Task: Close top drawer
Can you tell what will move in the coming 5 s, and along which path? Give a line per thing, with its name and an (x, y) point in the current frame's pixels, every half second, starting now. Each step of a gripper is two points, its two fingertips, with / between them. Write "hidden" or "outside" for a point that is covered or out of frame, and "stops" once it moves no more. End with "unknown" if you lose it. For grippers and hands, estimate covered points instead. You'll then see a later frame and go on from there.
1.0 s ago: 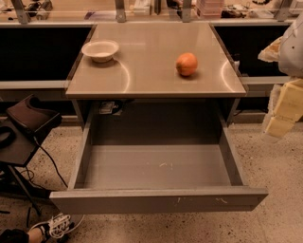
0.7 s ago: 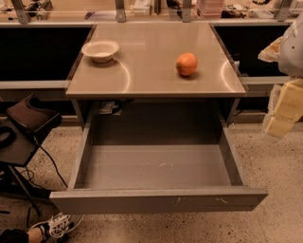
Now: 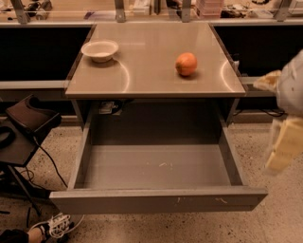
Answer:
gray top drawer: (157, 156) (157, 156) (157, 156) (157, 156) (157, 156) (157, 156) (157, 151) (157, 143) (157, 136) (156, 134) (156, 126)
robot gripper with yellow fingers: (254, 84)/(270, 173) (253, 143)/(272, 228) (248, 197)/(269, 241) (234, 227)/(253, 241) (209, 222)/(223, 241) (183, 216)/(194, 241) (173, 205)/(181, 241) (170, 190)/(176, 241) (167, 176)/(171, 241) (165, 173)/(169, 229) (165, 165)/(166, 219)

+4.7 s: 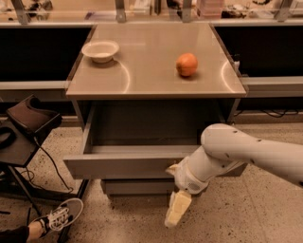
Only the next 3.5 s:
gray top drawer: (156, 131) (156, 123) (156, 118) (155, 113) (155, 110) (155, 107) (155, 105) (155, 104)
robot gripper with yellow fingers: (166, 170)/(169, 225) (165, 163)/(165, 215) (163, 154)/(161, 204) (162, 145)/(156, 193) (165, 136)/(157, 182) (169, 128)/(161, 167) (170, 124)/(161, 157) (170, 123)/(161, 155)

